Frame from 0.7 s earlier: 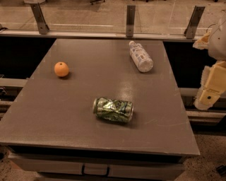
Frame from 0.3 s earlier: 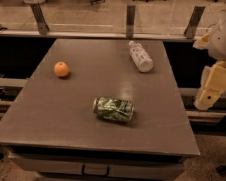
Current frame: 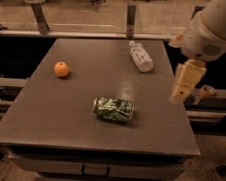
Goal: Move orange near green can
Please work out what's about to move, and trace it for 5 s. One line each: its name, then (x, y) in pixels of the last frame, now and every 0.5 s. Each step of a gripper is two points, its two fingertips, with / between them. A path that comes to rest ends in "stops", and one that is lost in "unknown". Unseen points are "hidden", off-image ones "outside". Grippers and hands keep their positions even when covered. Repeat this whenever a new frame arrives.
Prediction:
orange: (61, 69) (61, 69) (61, 69) (61, 69) (61, 69) (61, 69) (61, 69) (61, 69) (65, 66) (73, 61) (90, 63)
robot gripper: (174, 100)/(170, 44) (120, 95)/(118, 40) (101, 92)/(100, 38) (84, 92)/(86, 40) (68, 89)/(74, 42) (54, 86)/(65, 44) (45, 85)/(58, 47) (50, 79)/(61, 59) (55, 71)/(64, 60) (63, 65)/(72, 55) (79, 66)/(90, 58)

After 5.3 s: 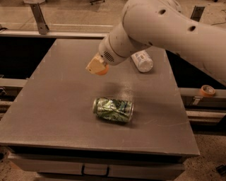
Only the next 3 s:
orange: (101, 68) (110, 80) (111, 87) (110, 92) (109, 96) (110, 95) (111, 92)
robot gripper: (89, 70)/(102, 62) (97, 82)/(111, 74) (99, 89)/(113, 81) (96, 93)/(115, 86) (90, 99)/(119, 90) (91, 95)/(125, 84) (103, 77)/(131, 61)

